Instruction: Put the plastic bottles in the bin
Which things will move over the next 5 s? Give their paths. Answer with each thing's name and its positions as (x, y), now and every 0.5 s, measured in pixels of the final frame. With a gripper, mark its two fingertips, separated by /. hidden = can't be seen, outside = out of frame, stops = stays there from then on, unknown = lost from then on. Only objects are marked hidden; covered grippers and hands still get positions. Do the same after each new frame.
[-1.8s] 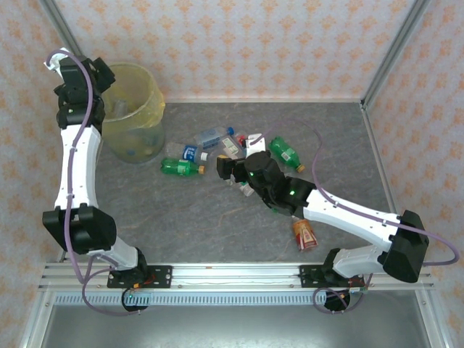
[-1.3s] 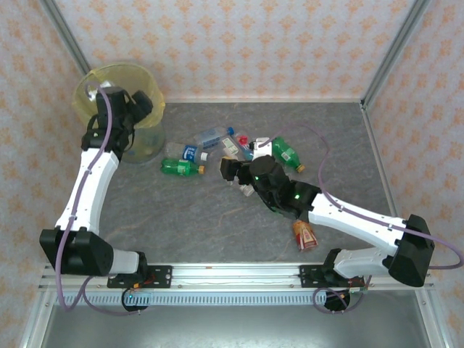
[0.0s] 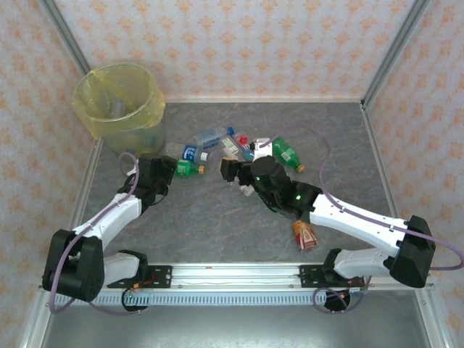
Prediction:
green bottle with yellow cap: (181, 167) (181, 167) (181, 167) (180, 169) (179, 163) (179, 151) (152, 102) (141, 95) (135, 101) (129, 108) (127, 108)
clear bottle with blue label and white cap: (186, 152) (186, 152) (186, 152) (186, 152) (186, 152) (183, 156) (180, 160) (178, 162) (177, 164) stops
robot's left gripper: (166, 180)/(172, 163) (171, 180)/(175, 162) (171, 176)/(174, 159) (172, 171)/(174, 160) (168, 165)/(170, 154) (169, 157)/(173, 147) (138, 99)/(147, 89) (100, 72)/(113, 63) (91, 69)/(104, 61) (99, 73)/(124, 58) (99, 77)/(123, 59)
robot's right gripper: (227, 159)/(254, 157) (227, 159)/(254, 157) (226, 160)/(253, 157) (226, 161)/(253, 158) (226, 162)/(253, 158) (223, 160)/(250, 156) (219, 160)/(246, 155) (209, 164)/(236, 158) (192, 172)/(218, 162) stops

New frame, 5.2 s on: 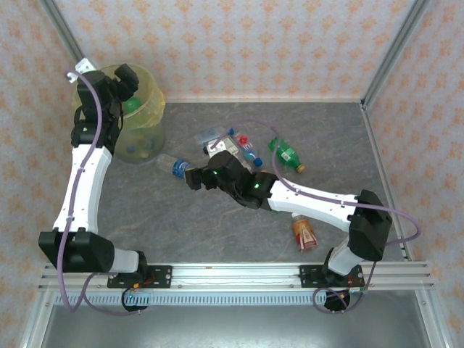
clear bottle with blue label and white cap: (175, 167) (175, 167) (175, 167) (176, 168) (176, 168) (177, 169) (180, 163) (165, 128) (125, 87) (99, 86) (106, 105)
robot's left gripper: (103, 87)/(123, 70) (138, 128)/(154, 113) (155, 168)/(167, 152) (163, 176)/(173, 159) (167, 173)/(177, 156) (169, 174)/(178, 160) (171, 167)/(179, 156) (159, 127)/(169, 115) (102, 82)/(113, 69) (70, 90)/(81, 77) (74, 98)/(95, 78)
robot's right gripper: (190, 171)/(216, 161) (199, 174)/(225, 166) (210, 174)/(237, 167) (212, 173)/(239, 167) (213, 173)/(240, 166) (213, 173)/(240, 166) (213, 173)/(240, 166) (212, 172)/(240, 165) (211, 164)/(239, 158) (210, 161)/(238, 155) (211, 157)/(239, 152)

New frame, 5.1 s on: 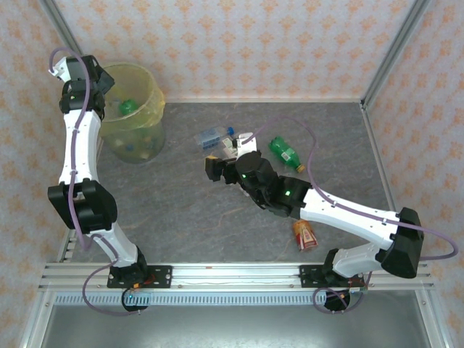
orange and red labelled bottle: (304, 233) (304, 233) (304, 233) (302, 232) (299, 232) (297, 231) hidden hidden (264, 182) (248, 172) (233, 163)
robot's left gripper: (74, 98)/(95, 77) (85, 98)/(107, 76) (142, 112)/(168, 98) (180, 126)/(205, 115) (182, 130)/(204, 118) (182, 130)/(204, 118) (180, 129)/(203, 117) (185, 130)/(206, 118) (207, 131)/(222, 123) (230, 140)/(240, 136) (239, 144)/(244, 143)
robot's right gripper: (211, 157)/(239, 152) (214, 154)/(243, 150) (244, 161)/(272, 163) (283, 194)/(309, 205) (291, 218)/(314, 232) (281, 225)/(303, 235) (283, 232)/(297, 239) (274, 203)/(290, 208) (248, 177)/(265, 175) (231, 177)/(248, 171) (228, 176)/(245, 170)

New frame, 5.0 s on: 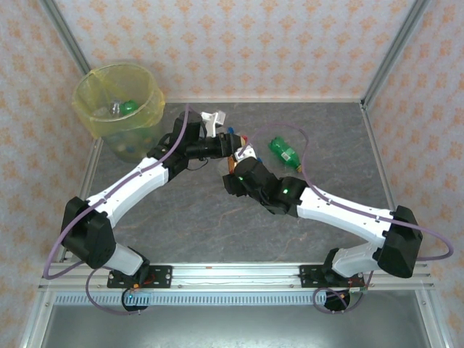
orange and red labelled bottle: (233, 163) (202, 136) (170, 109) (130, 89) (107, 87) (107, 94) (117, 106) hidden (119, 111) stops
robot's left gripper: (239, 144)/(244, 143) (234, 129)/(239, 128) (183, 93)/(188, 90) (102, 72)/(106, 67) (70, 70)/(74, 64) (70, 70)/(83, 58) (80, 63)/(102, 45) (101, 74)/(125, 56) (159, 100)/(184, 89) (187, 124)/(210, 113) (191, 126)/(213, 115)
robot's right gripper: (228, 176)/(245, 170) (225, 173)/(252, 164) (228, 158)/(257, 152) (226, 153)/(255, 147) (219, 152)/(248, 145) (215, 149)/(244, 143) (218, 149)/(247, 144) (238, 159)/(266, 158) (264, 174)/(288, 179) (266, 193)/(288, 197) (266, 197)/(282, 199)

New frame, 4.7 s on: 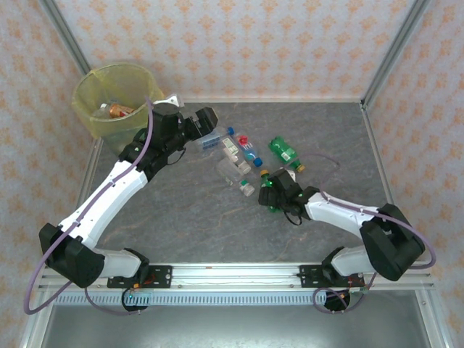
green bottle with yellow cap: (271, 192) (272, 189) (264, 179) (256, 169) (248, 159) (247, 157) (235, 148) (184, 117) (153, 110) (123, 104) hidden
robot's left gripper: (189, 125)/(211, 114) (193, 127)/(214, 116) (206, 126)/(222, 117) (231, 137)/(243, 131) (238, 140)/(246, 136) (240, 139)/(245, 137) (230, 129)/(234, 127) (160, 88)/(164, 85) (90, 55)/(95, 51) (79, 75)/(85, 71) (89, 91)/(97, 87)
robot's right gripper: (265, 196)/(285, 199) (266, 196)/(282, 198) (256, 180)/(271, 180) (245, 170)/(260, 169) (243, 170)/(259, 169) (243, 171)/(259, 170) (238, 168)/(264, 167) (236, 151)/(263, 151) (234, 147)/(260, 147) (227, 150)/(253, 150) (226, 149)/(253, 149)

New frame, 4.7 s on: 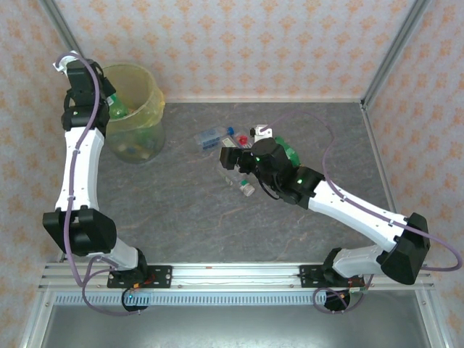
green bottle with yellow cap: (111, 102) hidden hidden hidden (109, 115) stops
clear bottle with green neck band: (235, 176) (235, 176) (235, 176) (235, 176) (235, 176) (233, 173) (229, 167) (226, 150) (225, 139) (214, 131) (184, 112)
robot's left gripper: (84, 82)/(91, 78) (85, 96)/(104, 85) (91, 94)/(116, 78) (123, 98)/(147, 83) (147, 113)/(170, 100) (150, 113)/(171, 100) (168, 121)/(181, 110) (193, 124)/(204, 115) (211, 130)/(220, 122) (216, 128)/(222, 122) (206, 117)/(213, 111)
robot's right gripper: (226, 149)/(253, 149) (226, 149)/(253, 149) (225, 153)/(252, 152) (237, 180)/(259, 178) (238, 191)/(256, 187) (236, 192)/(250, 188) (234, 186)/(243, 182) (225, 165)/(235, 162) (224, 162)/(234, 159) (225, 161)/(235, 158) (218, 161)/(243, 154)

